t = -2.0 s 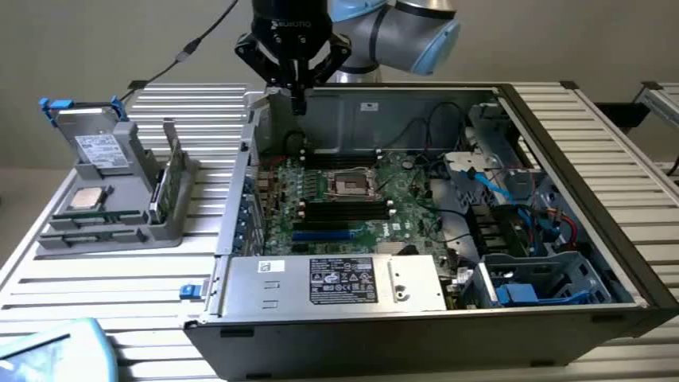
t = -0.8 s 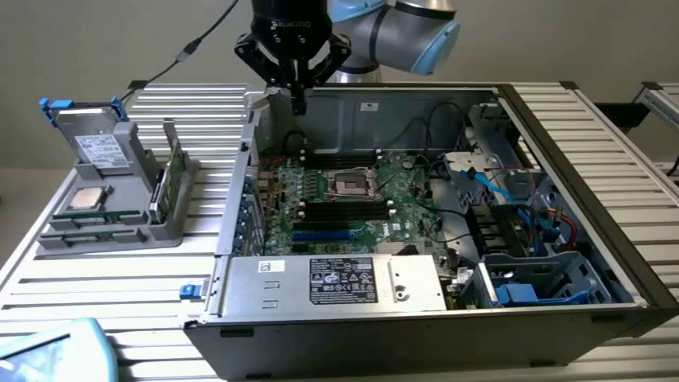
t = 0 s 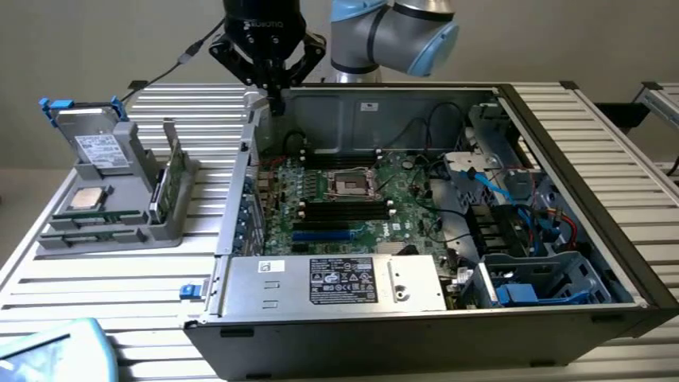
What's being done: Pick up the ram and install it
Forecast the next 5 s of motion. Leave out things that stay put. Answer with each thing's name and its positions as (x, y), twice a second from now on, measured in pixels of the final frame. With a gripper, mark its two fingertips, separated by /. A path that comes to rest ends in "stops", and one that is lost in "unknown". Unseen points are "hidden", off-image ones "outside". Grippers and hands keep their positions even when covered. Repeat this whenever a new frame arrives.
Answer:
gripper: (277, 109)/(276, 109) (259, 110)/(258, 110) (241, 110)/(241, 110) (223, 111)/(223, 111) (206, 113)/(206, 113) (189, 118)/(189, 118) (173, 124)/(173, 124) (159, 129)/(158, 129) (148, 134)/(148, 134) (136, 140)/(136, 140) (128, 145)/(127, 145)

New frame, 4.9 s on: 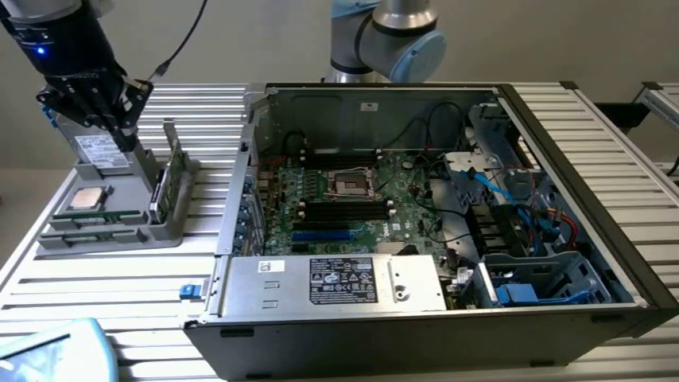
gripper: (129, 144)/(129, 144) (122, 149)/(121, 149) (115, 153)/(115, 153) (113, 157)/(112, 157) (104, 159)/(104, 159) (95, 161)/(95, 161) (88, 163)/(88, 163) (82, 166)/(82, 166) (77, 171)/(77, 171) (71, 175)/(71, 175) (67, 178)/(67, 178)

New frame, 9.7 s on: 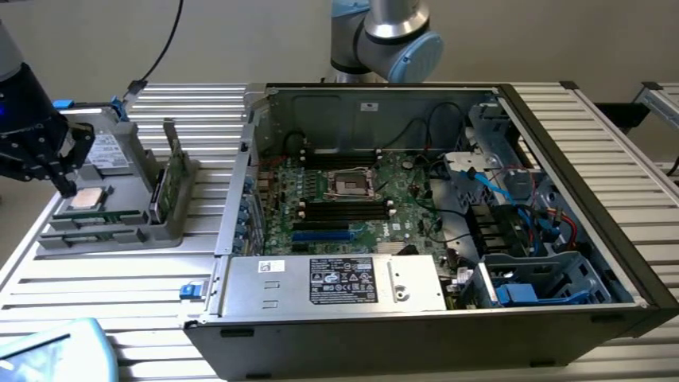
gripper: (68, 190)/(67, 190) (68, 192)/(68, 192) (69, 193)/(69, 193) (70, 195)/(70, 195) (71, 196)/(71, 196) (72, 197)/(72, 197) (73, 198)/(73, 199) (74, 200)/(73, 200) (75, 201)/(75, 201) stops

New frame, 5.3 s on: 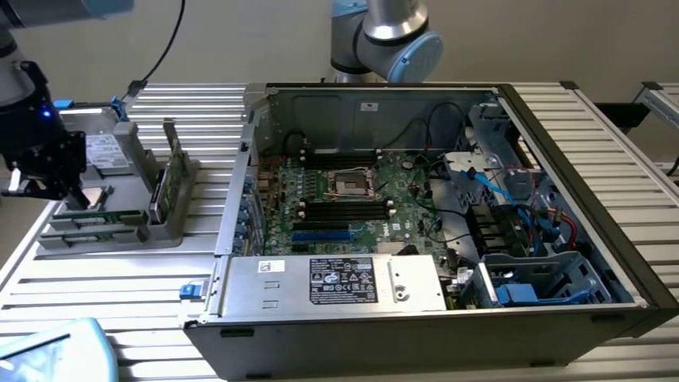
gripper: (77, 205)/(77, 205) (78, 206)/(78, 206) (79, 208)/(79, 208) (79, 208)/(79, 208) (79, 208)/(79, 208) (80, 205)/(78, 210) (81, 202)/(76, 213) (81, 202)/(76, 213) (84, 202)/(76, 217) (86, 206)/(80, 221) (89, 210)/(83, 225)

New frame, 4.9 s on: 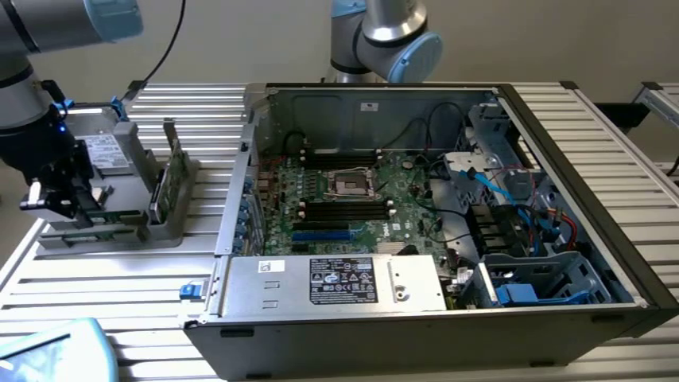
gripper: (89, 209)/(82, 224) (91, 213)/(85, 228) (93, 217)/(87, 232) (95, 221)/(89, 236) (97, 224)/(91, 239) (99, 227)/(93, 242) (99, 228)/(94, 243) (99, 230)/(94, 242) (97, 234)/(96, 238) stops

